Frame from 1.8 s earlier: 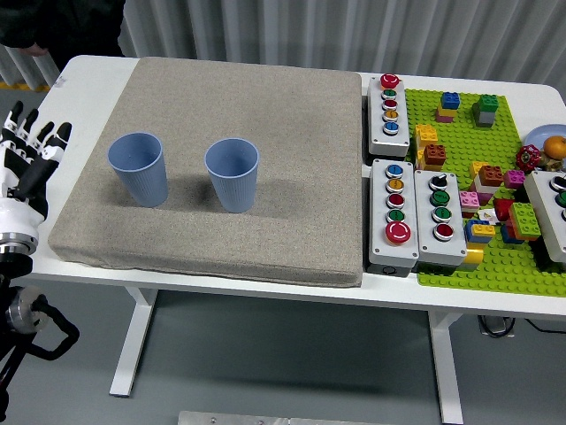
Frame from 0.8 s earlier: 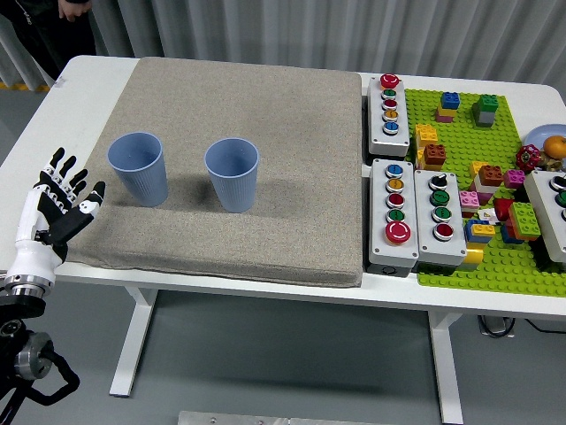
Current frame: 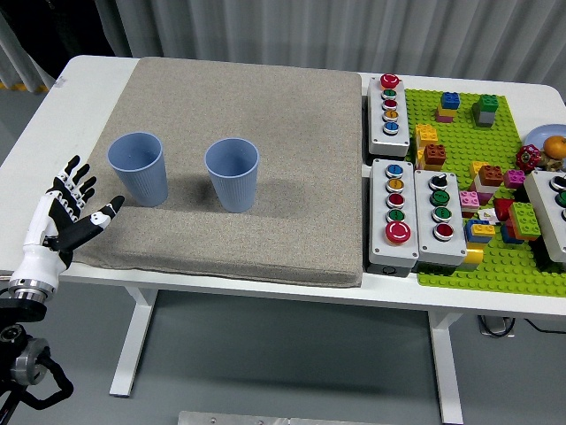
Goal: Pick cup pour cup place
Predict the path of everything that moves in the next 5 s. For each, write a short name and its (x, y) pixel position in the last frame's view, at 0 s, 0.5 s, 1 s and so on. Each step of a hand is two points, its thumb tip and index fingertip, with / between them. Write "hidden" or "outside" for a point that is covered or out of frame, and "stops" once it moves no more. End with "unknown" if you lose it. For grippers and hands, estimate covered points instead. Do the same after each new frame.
white and black robot hand: (121, 198)/(77, 158) (137, 202)/(93, 159) (147, 199)/(103, 157) (151, 190)/(108, 151) (157, 180)/(115, 142) (165, 173)/(123, 139) (172, 169)/(131, 140) (172, 168)/(132, 137) (170, 164)/(130, 133) (171, 166)/(134, 136) (170, 164)/(134, 137)

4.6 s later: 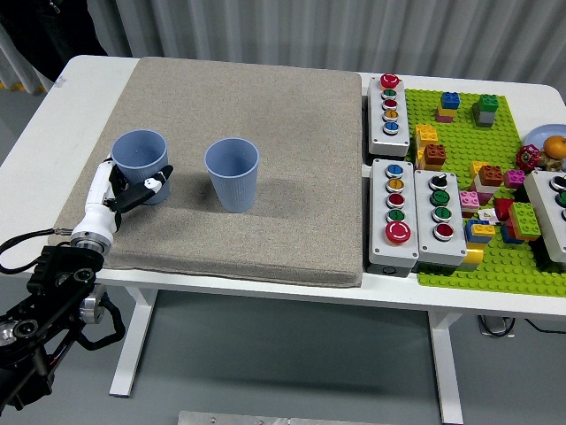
blue plastic cup: (143, 166) (141, 167) (134, 162) (159, 131) (167, 116) (177, 115) (189, 121) (191, 123) (189, 123) (187, 125) (185, 126)
white and black robot hand: (172, 167)/(134, 137) (170, 163)/(134, 136) (161, 155)/(122, 131) (191, 143)/(154, 98) (198, 138)/(175, 78) (207, 142)/(193, 79) (216, 151)/(210, 86) (216, 153)/(213, 89) (214, 154)/(213, 91) (210, 156)/(212, 94) (207, 157)/(212, 96)

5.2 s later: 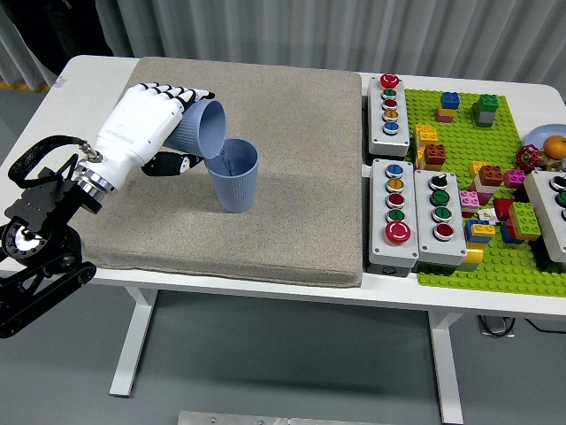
blue plastic cup: (186, 125) (185, 121) (187, 121) (188, 122) (185, 118) (169, 111) (138, 129) (137, 158) (141, 169) (142, 169) (149, 167)
white and black robot hand: (207, 156)/(213, 96) (206, 152)/(214, 92) (207, 152)/(217, 93) (208, 153)/(218, 94) (206, 148)/(213, 89) (197, 134)/(182, 74) (169, 133)/(129, 95) (167, 150)/(126, 125) (169, 159)/(129, 137) (170, 161)/(131, 137) (176, 159)/(137, 132)

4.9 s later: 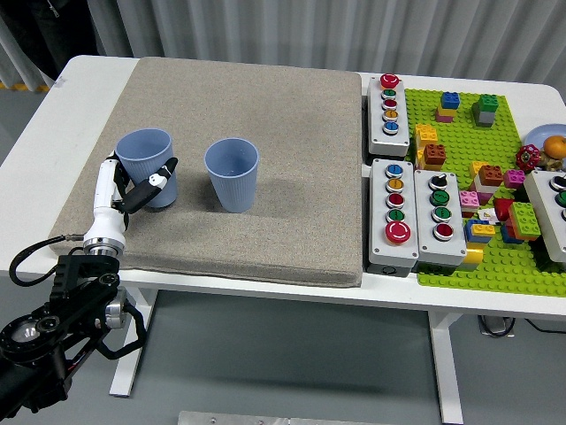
white and black robot hand: (176, 159)/(137, 133) (176, 160)/(136, 131) (178, 164)/(137, 133) (179, 165)/(131, 129) (167, 147)/(129, 122) (55, 58)/(38, 39) outside (5, 23)/(0, 11) (13, 41)/(2, 28) outside outside

